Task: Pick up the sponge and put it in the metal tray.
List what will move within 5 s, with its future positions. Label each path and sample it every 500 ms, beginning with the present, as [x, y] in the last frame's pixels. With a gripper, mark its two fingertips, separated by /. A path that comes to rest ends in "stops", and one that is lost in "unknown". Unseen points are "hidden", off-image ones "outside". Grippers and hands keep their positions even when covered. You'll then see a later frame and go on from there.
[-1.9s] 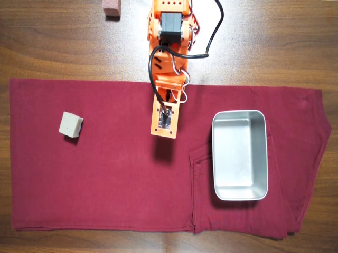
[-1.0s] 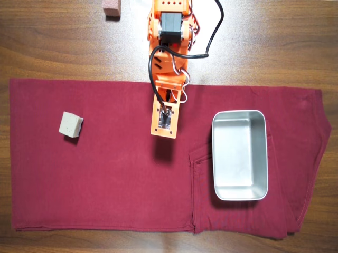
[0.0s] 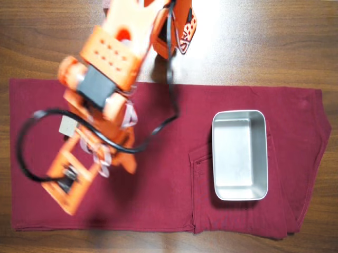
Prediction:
beige sponge cube: [71, 124] [71, 124] [71, 124] hidden hidden hidden hidden hidden hidden [244, 163] [244, 163]
orange robot gripper: [95, 154]/[132, 172] [81, 138]/[113, 159] [67, 122]/[94, 146] [106, 126]/[131, 144] [181, 143]/[205, 149] [228, 154]/[250, 153] [232, 156]/[253, 155] [233, 159]/[284, 154] [232, 164]/[296, 163] [207, 181]/[291, 164] [178, 164]/[219, 156]

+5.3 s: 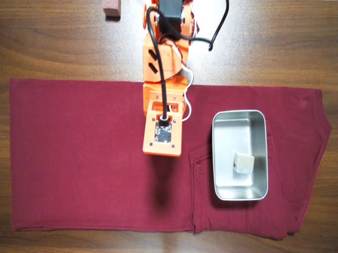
orange robot gripper: [161, 149]/[166, 150] [167, 116]/[172, 116] [166, 113]/[172, 113] stops

